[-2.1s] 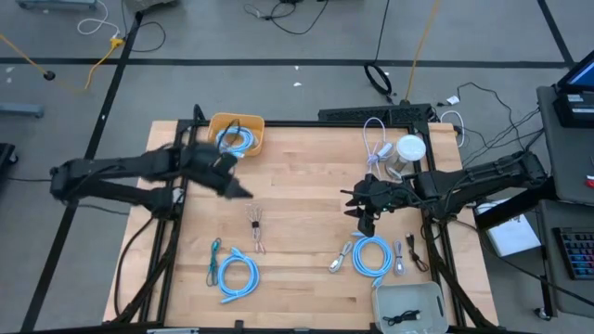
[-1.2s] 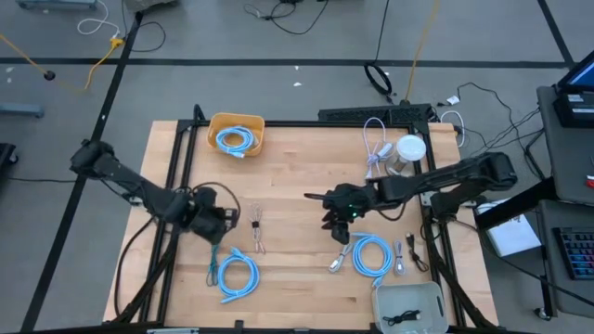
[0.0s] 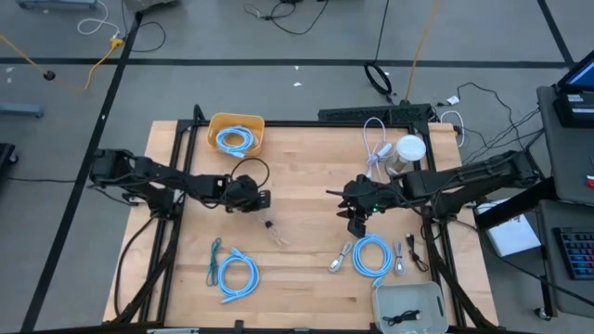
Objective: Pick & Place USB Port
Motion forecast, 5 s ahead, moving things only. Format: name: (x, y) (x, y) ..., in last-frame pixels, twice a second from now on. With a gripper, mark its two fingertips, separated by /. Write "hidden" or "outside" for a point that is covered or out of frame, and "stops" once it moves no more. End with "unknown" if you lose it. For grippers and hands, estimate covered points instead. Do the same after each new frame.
pink bundled USB cable: (270, 226) (289, 215) (301, 211) (304, 216) (304, 213) (305, 211) (307, 212) (309, 209) (319, 213) (347, 229) (374, 246)
robot's left gripper: (264, 207)/(265, 207) (288, 188)/(288, 188) (297, 186)/(297, 186) (300, 186)/(300, 186) (302, 183)/(302, 183) (304, 188)/(304, 188) (304, 181)/(305, 182) (311, 182)/(311, 182) (313, 179)/(314, 179) (309, 173)/(314, 176) (272, 165)/(283, 170)
robot's right gripper: (336, 214)/(338, 208) (325, 216)/(326, 210) (318, 211)/(319, 207) (308, 213)/(308, 210) (304, 212)/(303, 209) (303, 205)/(302, 201) (302, 200)/(302, 197) (302, 201)/(302, 199) (302, 200)/(302, 200) (304, 206)/(304, 205) (331, 247)/(331, 246)

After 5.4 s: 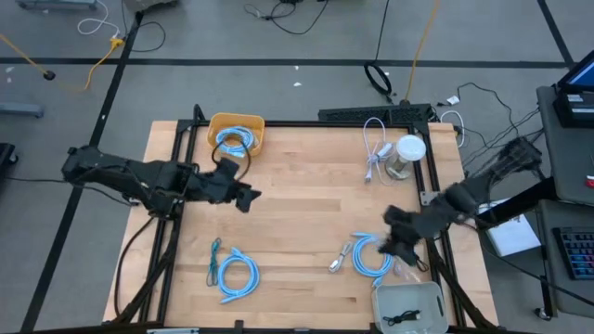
pink bundled USB cable: (396, 259) hidden hidden hidden hidden (404, 317) stops
robot's left gripper: (253, 185)/(262, 192) (252, 206)/(261, 214) (252, 207)/(260, 215) (252, 207)/(261, 215) (252, 207)/(261, 215) (255, 204)/(263, 212) (256, 209)/(264, 216) stops
robot's right gripper: (378, 253)/(378, 252) (404, 289)/(404, 288) (406, 303)/(405, 302) (402, 313)/(401, 304) (401, 318)/(400, 309) (354, 303)/(354, 296) (326, 250)/(328, 244) (392, 243)/(398, 238) (411, 257)/(424, 250) (408, 249)/(419, 245) (407, 252)/(413, 250)

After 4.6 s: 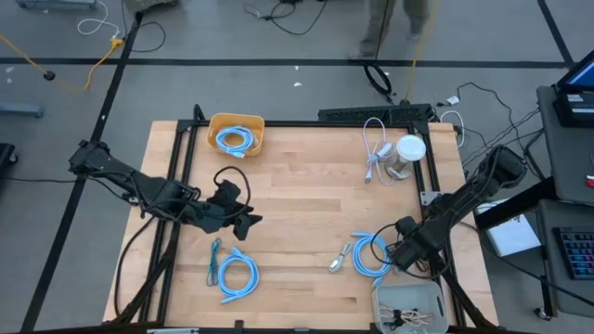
black bundled USB cable: (416, 254) (415, 255) hidden hidden hidden hidden hidden (404, 305) stops
robot's right gripper: (406, 251)/(417, 247) (408, 252)/(412, 251) (409, 256)/(410, 255) (405, 265)/(405, 264) (412, 305)/(413, 304) (409, 308)/(410, 300) (391, 277)/(399, 267) (377, 243)/(386, 234) (386, 248)/(396, 236) (372, 257)/(382, 245) (368, 256)/(378, 245)

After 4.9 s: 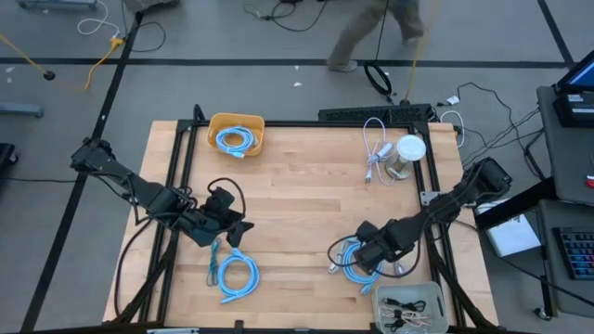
coiled blue cable: (362, 263) (363, 263) (358, 258) (326, 232) (298, 193) (271, 154) (268, 152) (271, 152) (276, 148) stops
robot's left gripper: (246, 217)/(254, 226) (246, 217)/(254, 226) (246, 216)/(254, 225) (247, 219)/(255, 228) (219, 249)/(230, 258) (226, 249)/(237, 254) (230, 214)/(242, 214) (228, 163)/(238, 157) (253, 157)/(255, 151) (256, 153)/(256, 148) (282, 155)/(284, 153)
robot's right gripper: (369, 256)/(378, 245) (371, 259)/(381, 248) (371, 252)/(372, 251) (340, 215)/(341, 214) (315, 173)/(316, 172) (282, 143)/(283, 143) (278, 140)/(279, 139) (283, 140)/(284, 138) (289, 135)/(291, 134) stops

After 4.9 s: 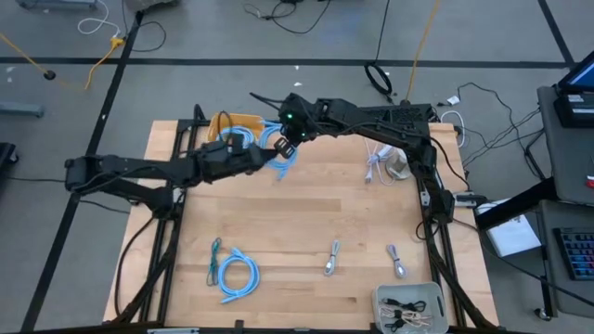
coiled blue cable: (278, 148) (263, 145) (248, 142) (233, 138) (234, 138) (234, 138) (235, 138) stops
robot's left gripper: (276, 154)/(279, 151) (273, 147)/(273, 147) (244, 141)/(245, 141) (239, 135)/(240, 134) (235, 134)/(237, 128) (241, 137)/(242, 135) (241, 128)/(242, 127) (249, 139)/(250, 129) (255, 152)/(256, 137) (258, 148)/(258, 148) (251, 151)/(251, 151)
robot's right gripper: (287, 135)/(288, 133) (288, 137)/(292, 133) (287, 166)/(293, 151) (285, 182)/(291, 166) (280, 191)/(285, 175) (279, 191)/(284, 175) (279, 193)/(284, 176) (279, 193)/(284, 177) (278, 198)/(282, 181) stops

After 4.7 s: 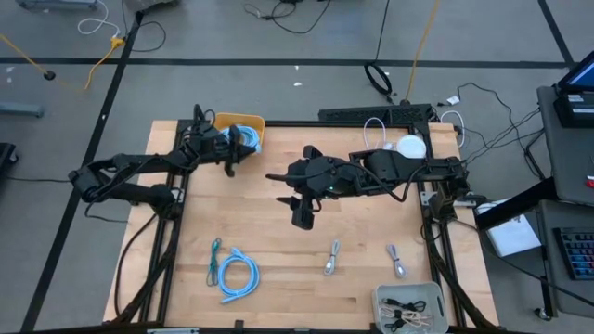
robot's left gripper: (256, 150)/(256, 150) (250, 143)/(250, 143) (249, 139)/(249, 139) (246, 188)/(246, 188) (206, 225)/(206, 225) (212, 237)/(212, 237) (218, 229)/(218, 229) stops
robot's right gripper: (277, 198)/(281, 180) (277, 198)/(281, 181) (278, 199)/(282, 181) (286, 200)/(291, 183) (308, 229)/(308, 213) (326, 235)/(335, 225) (325, 263)/(337, 258) (326, 265)/(338, 259) (323, 250)/(329, 247) (322, 249)/(323, 248) (323, 252)/(323, 252)

